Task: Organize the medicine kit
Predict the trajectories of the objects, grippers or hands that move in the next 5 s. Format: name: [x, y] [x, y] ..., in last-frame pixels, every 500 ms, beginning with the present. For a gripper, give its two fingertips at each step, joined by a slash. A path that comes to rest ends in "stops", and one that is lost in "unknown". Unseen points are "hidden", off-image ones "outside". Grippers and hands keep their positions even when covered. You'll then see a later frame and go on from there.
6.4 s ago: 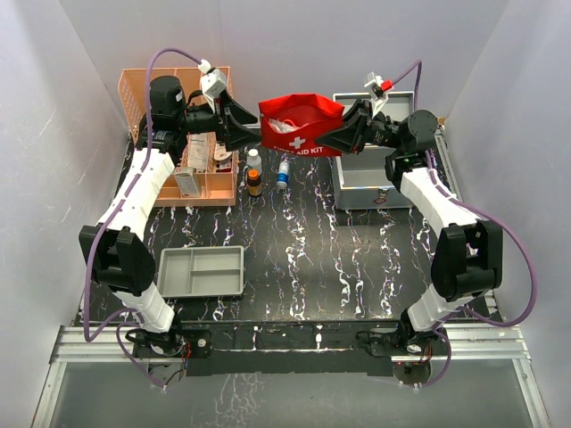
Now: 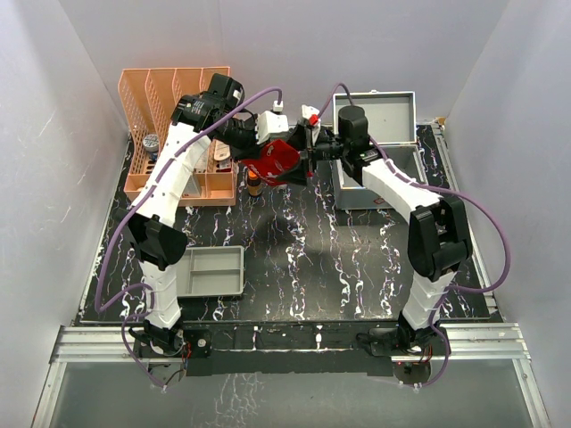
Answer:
red first aid kit pouch: [275, 162] [276, 163] [277, 165] [278, 166] [279, 167] [281, 168] [282, 169] [283, 170] [281, 166] [272, 150] [267, 139]
robot's left gripper: [260, 157]/[260, 158] [261, 158]/[261, 159] [258, 152]/[262, 171] [254, 138]/[259, 164] [263, 133]/[265, 150] [273, 145]/[273, 157] [277, 148]/[276, 160] [280, 156]/[279, 166] [279, 162]/[279, 163] [271, 150]/[271, 151] [269, 124]/[269, 125]
robot's right gripper: [275, 178]/[276, 150] [270, 184]/[273, 172] [278, 176]/[278, 174] [283, 178]/[284, 176] [285, 175]/[285, 173] [285, 176]/[286, 174] [285, 179]/[286, 177] [283, 180]/[284, 178] [285, 178]/[285, 176] [321, 139]/[330, 133] [298, 136]/[302, 137]

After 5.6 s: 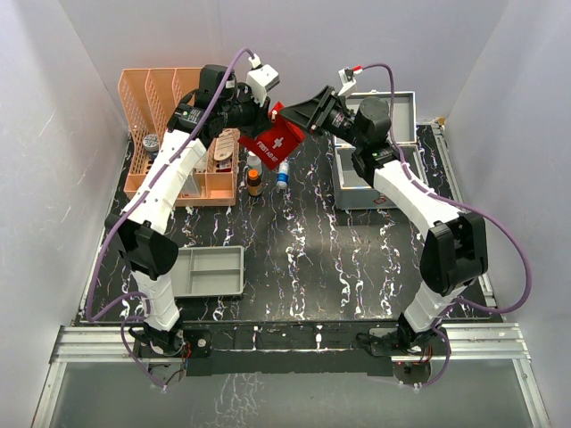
red first aid kit pouch: [272, 137] [273, 138] [275, 138] [275, 138] [275, 138] [275, 139] [275, 140] [275, 141] [283, 148] [272, 150] [271, 151]
robot's left gripper: [271, 125]/[272, 126] [272, 125]/[273, 126] [274, 126]/[275, 127] [275, 127]/[275, 127] [275, 127]/[276, 128] [274, 127]/[275, 128] [274, 128]/[275, 129] [275, 130]/[276, 131] [281, 137]/[282, 138] [272, 137]/[273, 138] [271, 139]/[272, 139]
robot's right gripper: [281, 110]/[283, 113] [279, 113]/[282, 116] [277, 122]/[280, 126] [275, 124]/[278, 128] [275, 123]/[277, 127] [273, 120]/[276, 123] [273, 119]/[274, 121] [274, 118]/[275, 118] [293, 126]/[294, 126] [306, 139]/[307, 140] [300, 125]/[302, 129]

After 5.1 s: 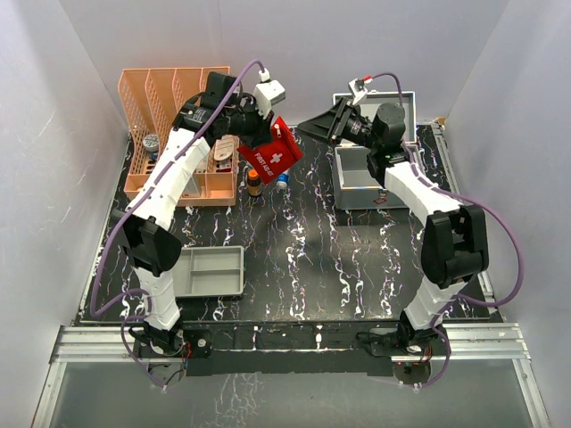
red first aid kit pouch: [270, 151] [270, 152] [270, 152] [271, 153] [271, 154] [271, 155] [271, 156] [272, 156] [272, 158] [272, 162] [275, 166]
robot's left gripper: [272, 139]/[272, 140] [272, 141]/[273, 142] [272, 141]/[273, 142] [273, 141]/[274, 142] [273, 142]/[274, 143] [273, 143]/[274, 144] [274, 144]/[274, 145] [274, 144]/[275, 145] [274, 146]/[274, 147] [274, 149]/[274, 150] [277, 153]/[277, 154]
robot's right gripper: [298, 126]/[300, 129] [287, 134]/[288, 136] [280, 131]/[281, 134] [279, 133]/[280, 136] [279, 134]/[280, 136] [277, 132]/[277, 134] [275, 135]/[276, 136] [275, 136]/[275, 138] [274, 137]/[275, 137] [280, 147]/[280, 148] [285, 153]/[285, 154]

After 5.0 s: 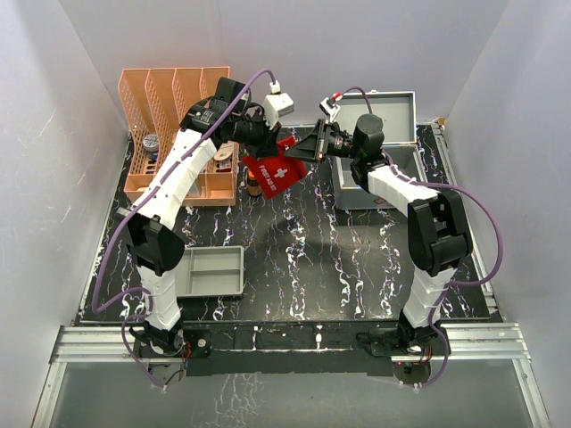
red first aid kit pouch: [275, 167] [274, 161] [275, 164] [275, 161] [276, 162] [278, 167] [281, 170] [283, 168] [292, 157] [320, 147] [354, 148]
robot's left gripper: [277, 152]/[277, 153] [276, 148]/[277, 149] [276, 148]/[277, 149] [277, 150]/[278, 151] [279, 146]/[279, 147] [281, 155]/[281, 156] [281, 155]/[282, 156] [283, 153]/[284, 154] [284, 152]/[284, 152] [270, 141]/[285, 165] [266, 147]/[282, 170]
robot's right gripper: [285, 153]/[285, 153] [289, 166]/[290, 166] [299, 190]/[300, 191] [302, 193]/[304, 194] [309, 168]/[317, 163] [302, 165]/[312, 149] [300, 166]/[304, 151] [300, 168]/[303, 156] [297, 158]/[298, 157] [325, 130]/[326, 129] [366, 140]/[367, 138]

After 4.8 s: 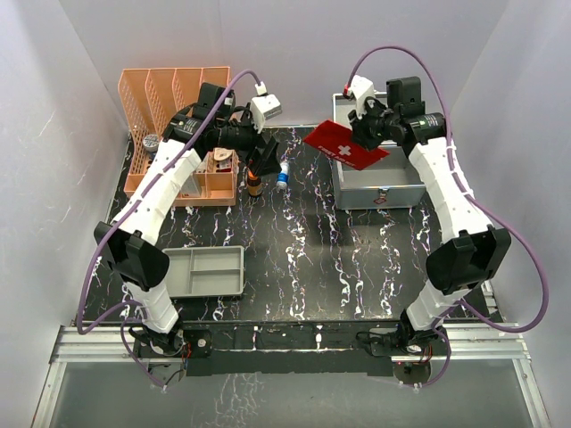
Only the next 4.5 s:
red first aid kit pouch: [346, 145] [370, 153] [376, 163] [389, 165] [385, 172] [382, 179] [381, 180] [377, 177] stops
robot's left gripper: [266, 146]/[282, 169] [266, 147]/[282, 170] [265, 154]/[279, 177] [261, 154]/[276, 177] [261, 153]/[276, 176] [260, 154]/[274, 176] [261, 154]/[274, 177] [262, 153]/[275, 176] [261, 152]/[275, 174] [248, 158]/[268, 175]
robot's right gripper: [351, 139]/[352, 138] [377, 143]/[378, 142] [378, 161]/[379, 160] [391, 160]/[391, 158] [382, 174]/[383, 173] [382, 176]/[383, 175] [382, 180]/[391, 170] [381, 174]/[398, 158] [385, 151]/[409, 136] [356, 119]/[377, 111]

